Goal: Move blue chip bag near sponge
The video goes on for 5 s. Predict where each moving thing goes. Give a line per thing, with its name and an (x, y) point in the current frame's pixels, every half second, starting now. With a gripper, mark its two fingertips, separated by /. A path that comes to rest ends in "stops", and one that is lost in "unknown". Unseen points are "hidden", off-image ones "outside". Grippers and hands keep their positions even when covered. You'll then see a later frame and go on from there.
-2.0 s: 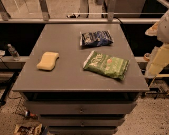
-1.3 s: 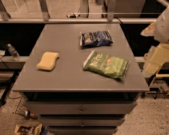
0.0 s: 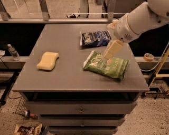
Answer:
blue chip bag: (97, 39) (97, 39) (97, 39) (97, 39) (97, 39) (97, 39) (97, 39) (97, 39) (96, 38) (95, 37) (93, 35)
robot gripper: (104, 59)/(107, 26) (100, 57)/(106, 25) (95, 53)/(103, 23) (91, 50)/(100, 24) (88, 50)/(97, 25) (86, 50)/(94, 27) (84, 51)/(92, 28) (85, 48)/(91, 30) (86, 44)/(90, 34) (85, 39)/(87, 35) (83, 33)/(84, 29)

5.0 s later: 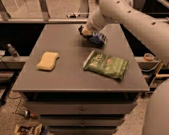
blue chip bag: (93, 35) (83, 31) (73, 31) (69, 33) (65, 35) (57, 38) (52, 43) (50, 46) (49, 47) stops
robot gripper: (83, 33)/(84, 29) (75, 25)/(76, 22) (65, 22)/(66, 19) (61, 25)/(62, 22) (57, 27)/(57, 24) (48, 32)/(48, 28) (41, 40)/(41, 36) (39, 47)/(38, 43) (39, 49)/(37, 44) (39, 51)/(37, 44) (40, 56)/(36, 42)

